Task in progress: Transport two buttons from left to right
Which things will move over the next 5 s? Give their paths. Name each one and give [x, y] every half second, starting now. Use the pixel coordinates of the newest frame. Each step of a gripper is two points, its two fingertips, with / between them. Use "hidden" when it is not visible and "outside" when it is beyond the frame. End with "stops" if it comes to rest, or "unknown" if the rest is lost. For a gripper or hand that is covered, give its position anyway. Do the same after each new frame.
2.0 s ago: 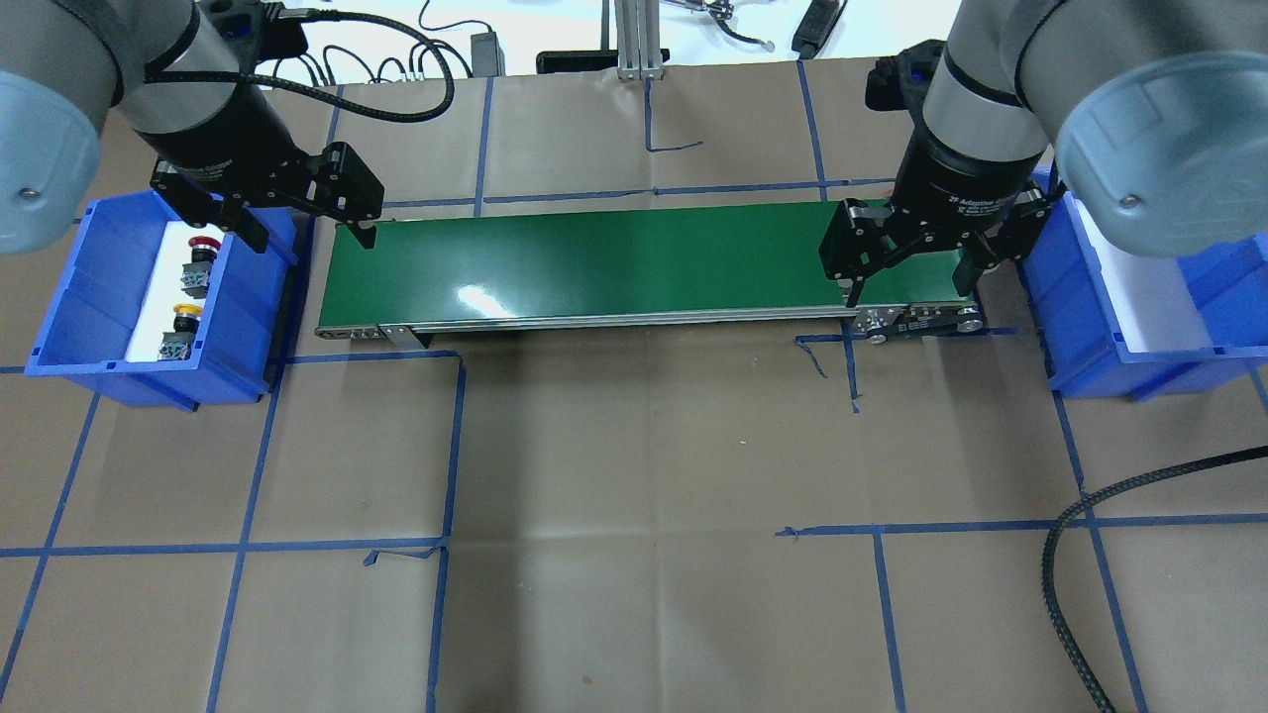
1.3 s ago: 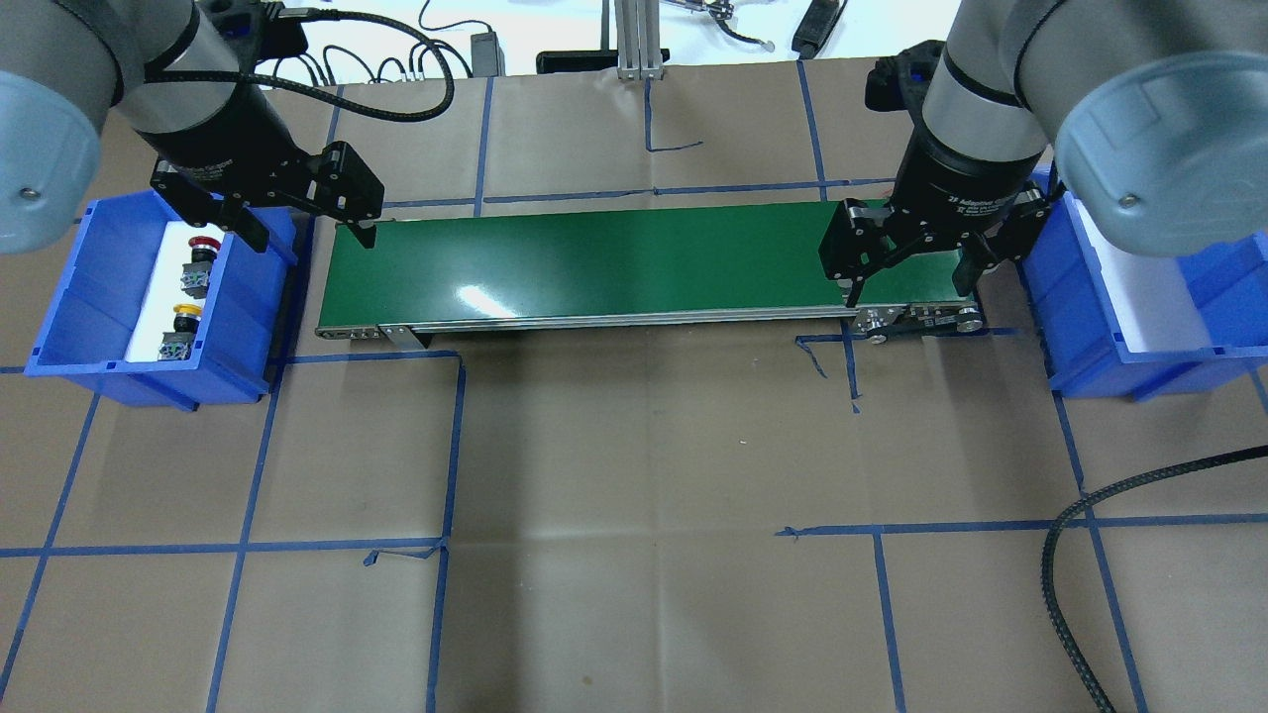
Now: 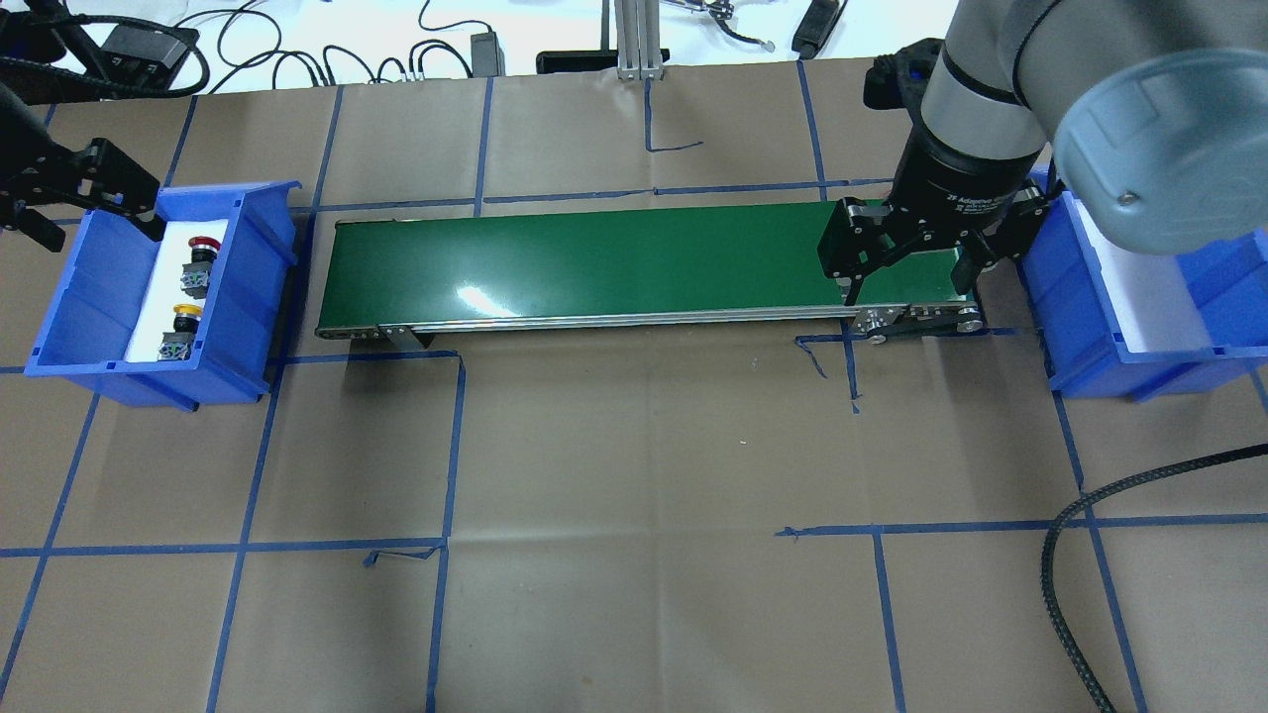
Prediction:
yellow-capped push button: [180, 331] [180, 331] [180, 331] [180, 331] [180, 331] [180, 331] [180, 331] [137, 303] [80, 252] [155, 210] [295, 196]
robot's left gripper: [68, 243]/[160, 232] [21, 263]/[104, 256] [64, 282]/[139, 276] [111, 306]/[179, 303] [147, 334]/[212, 332] [159, 340]/[221, 337] [179, 341]/[207, 340] [140, 310]/[170, 309] [65, 253]/[99, 251] [130, 218]/[164, 213] [292, 210]/[326, 203]

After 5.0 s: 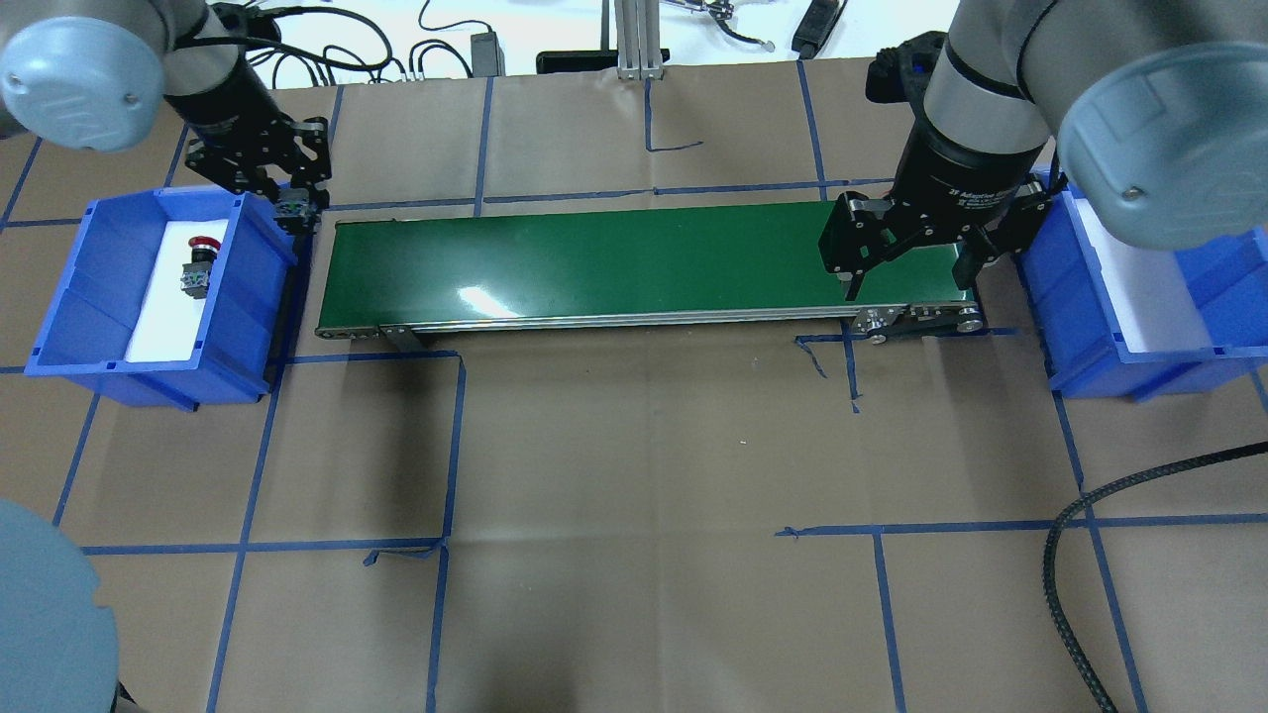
yellow-capped push button: [295, 196] [392, 249] [400, 269] [427, 271] [444, 271] [460, 269] [477, 268] [494, 267] [510, 267] [527, 265] [545, 265]
robot's left gripper: [292, 210]/[326, 203] [383, 256]/[414, 249] [387, 276]/[423, 267] [357, 254]/[427, 238] [324, 217]/[400, 199] [288, 181]/[369, 165] [185, 183]/[266, 169] [90, 215]/[166, 206] [103, 231]/[173, 225] [140, 248]/[206, 243] [167, 265]/[230, 261]

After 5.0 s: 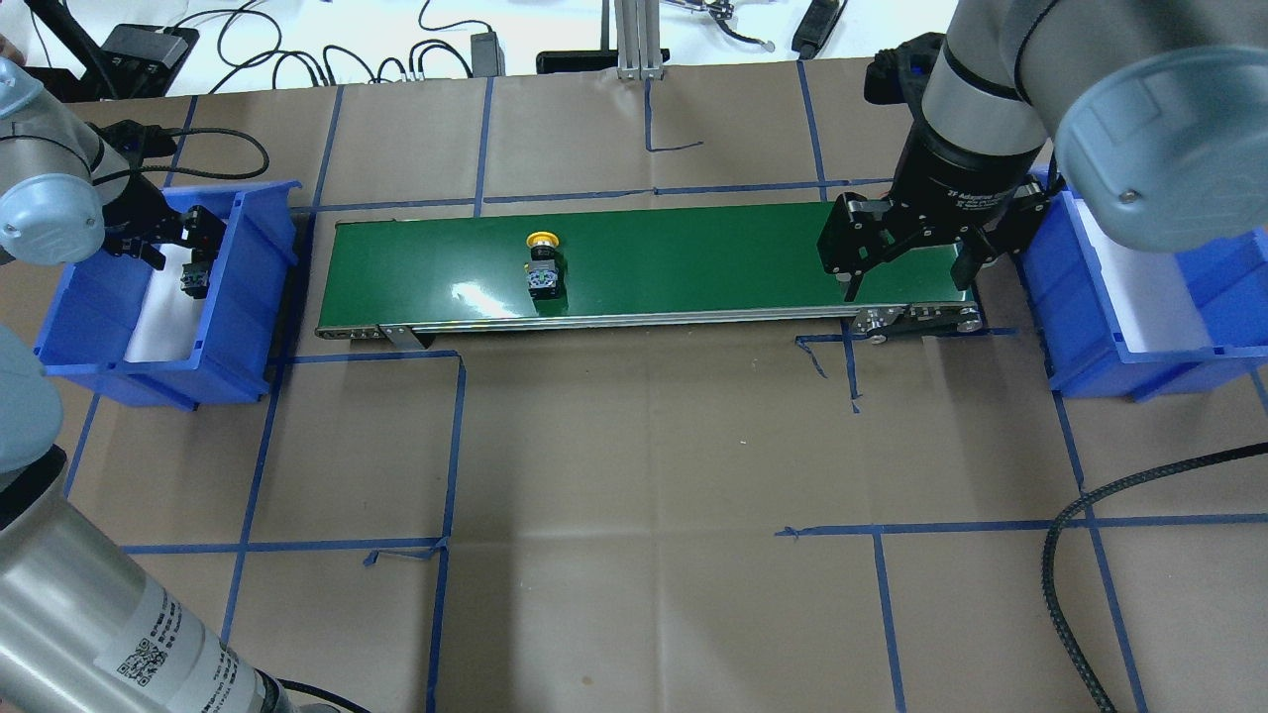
yellow-capped push button: [545, 265] [561, 265] [580, 263] [598, 262] [615, 261] [633, 261] [653, 259] [672, 259] [691, 257] [710, 257] [724, 257]
red-capped push button: [200, 265] [199, 265] [192, 259] [161, 240] [128, 223] [109, 207] [188, 198] [291, 197] [347, 234] [359, 261] [369, 263]
robot's left gripper: [167, 265]/[230, 261] [179, 273]/[232, 269] [185, 266]/[214, 264] [157, 247]/[187, 245] [104, 225]/[138, 223] [102, 208]/[137, 205] [181, 198]/[216, 195] [289, 201]/[324, 198] [341, 241]/[373, 238] [350, 264]/[381, 261] [350, 267]/[390, 263]
robot's right gripper: [849, 292]/[952, 283] [847, 287]/[949, 278] [846, 282]/[948, 273] [829, 253]/[926, 245] [818, 234]/[909, 227] [812, 220]/[902, 214] [809, 219]/[896, 213] [802, 215]/[887, 209] [796, 202]/[877, 196] stops

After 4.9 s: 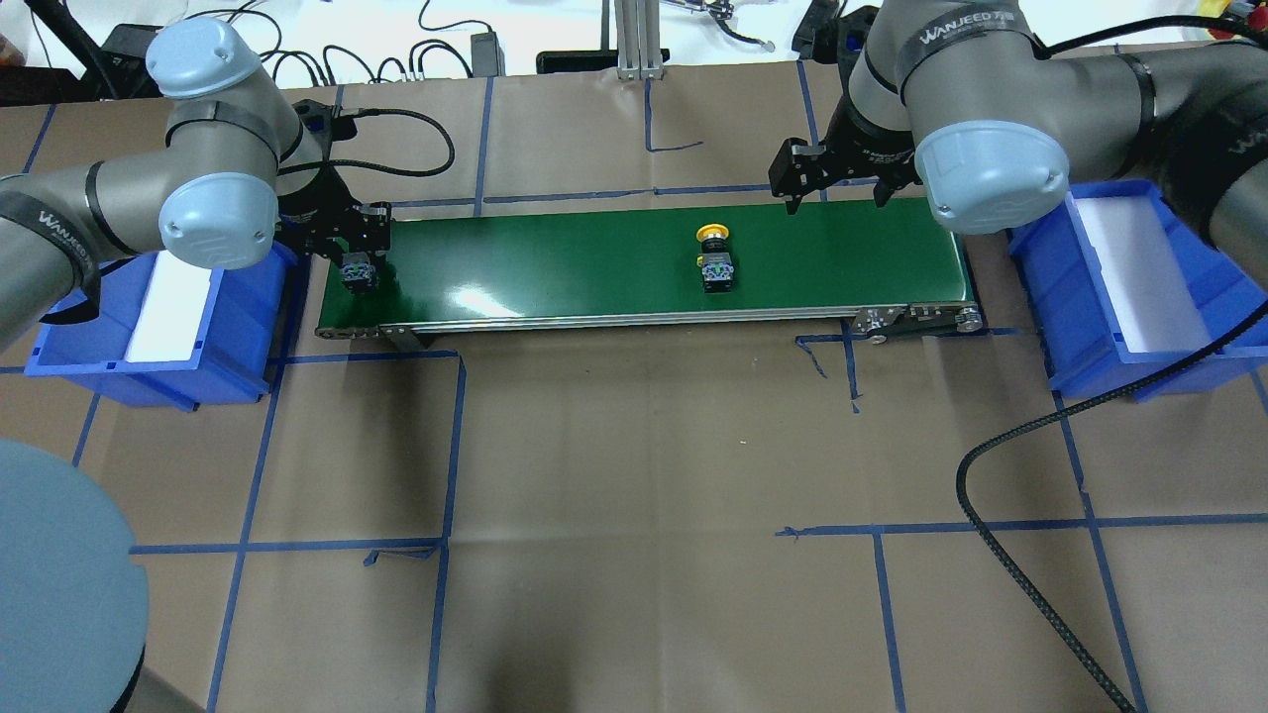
yellow-capped push button: [715, 257] [744, 255] [763, 255] [785, 254] [806, 254] [832, 243] [907, 182] [1087, 173] [1224, 196] [1178, 258] [1147, 301]
red-capped push button: [359, 261] [393, 267] [410, 267] [432, 266] [452, 265] [472, 263] [491, 263] [510, 262] [531, 261] [548, 259] [567, 259]
robot's left gripper: [354, 267]/[385, 264] [325, 247]/[394, 240] [300, 231]/[375, 224] [284, 249]/[372, 241] [280, 265]/[376, 258] [269, 240]/[366, 233] stops
robot's right gripper: [793, 204]/[874, 200] [792, 205]/[873, 201] [787, 217]/[864, 213] [773, 231]/[845, 229] [764, 253]/[830, 253] [801, 263]/[838, 261] [884, 191]/[918, 191] [1095, 140]/[1131, 135] [1185, 202]/[1217, 195] [1147, 276]/[1176, 267] [1121, 313]/[1148, 305]

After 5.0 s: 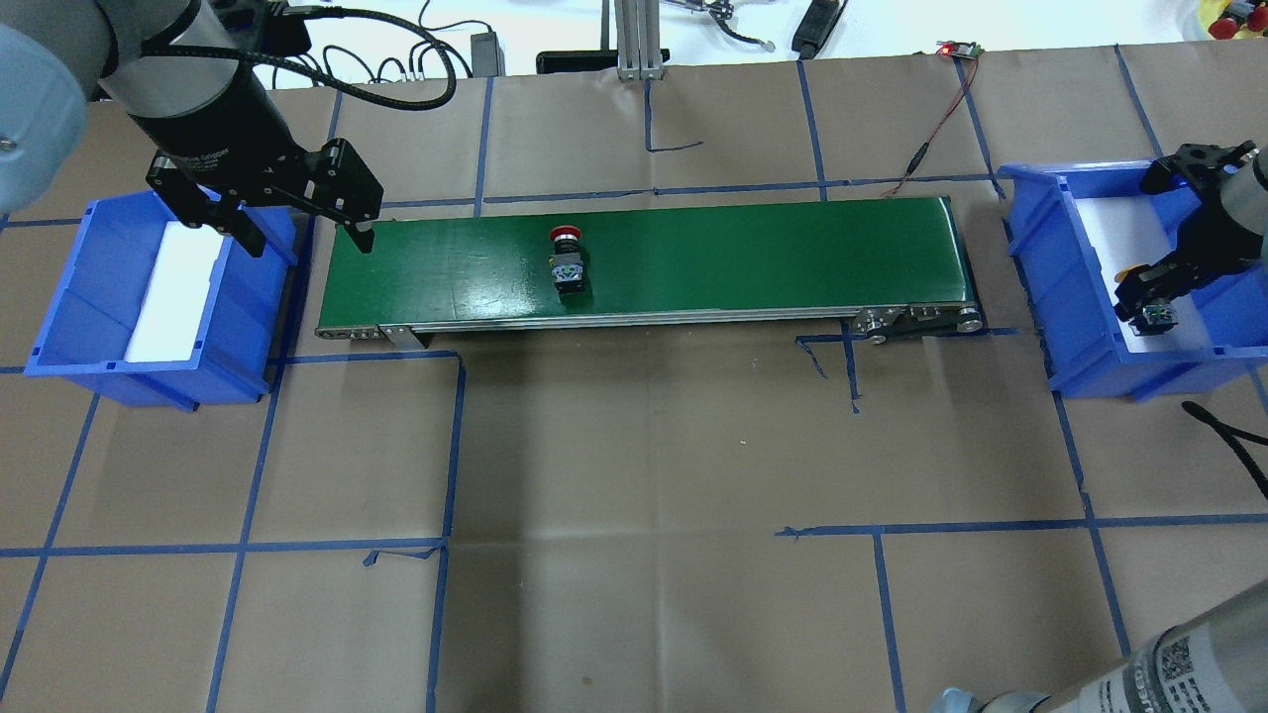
red-capped push button: [567, 259] [585, 257] [603, 257] [621, 255] [640, 255] [658, 255] [674, 254] [694, 253] [711, 252] [729, 252] [747, 251]
robot's right gripper: [1121, 313]/[1148, 305] [1120, 321]/[1147, 313] [1114, 317]/[1176, 300] [1146, 269]/[1219, 258] [1137, 141]/[1227, 131] [982, 90]/[1076, 78] [877, 104]/[974, 97] [851, 135]/[946, 128] [841, 171]/[934, 167] [835, 182]/[926, 178] [827, 208]/[914, 205]

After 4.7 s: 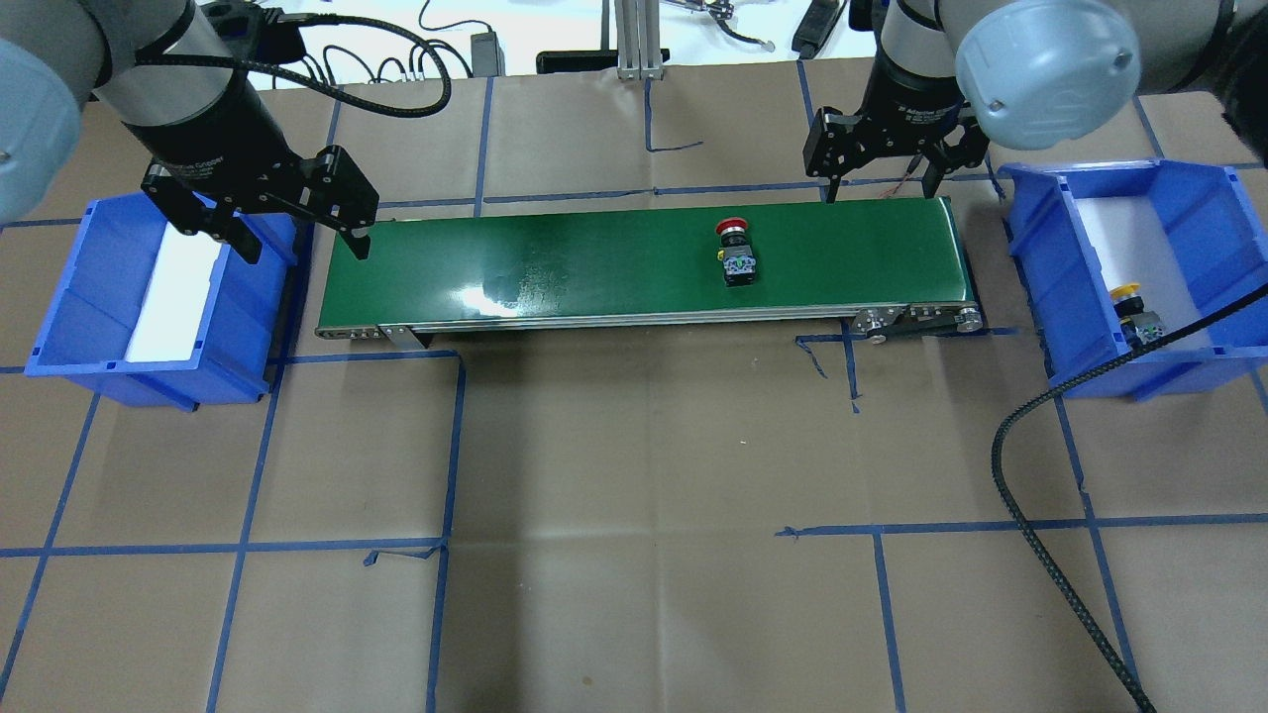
red-capped push button: [737, 252] [755, 251] [773, 250] [793, 250] [804, 250] [819, 244] [898, 212] [1100, 142] [1172, 149] [1175, 181] [1153, 212]
robot's right gripper: [833, 194]/[924, 190] [808, 210]/[892, 208] [772, 213]/[849, 210] [765, 249]/[837, 245] [764, 261]/[830, 257] [789, 261]/[822, 259] [855, 218]/[893, 219] [1056, 147]/[1099, 146] [1138, 151]/[1178, 145] [1145, 193]/[1182, 189] [1115, 226]/[1148, 224]

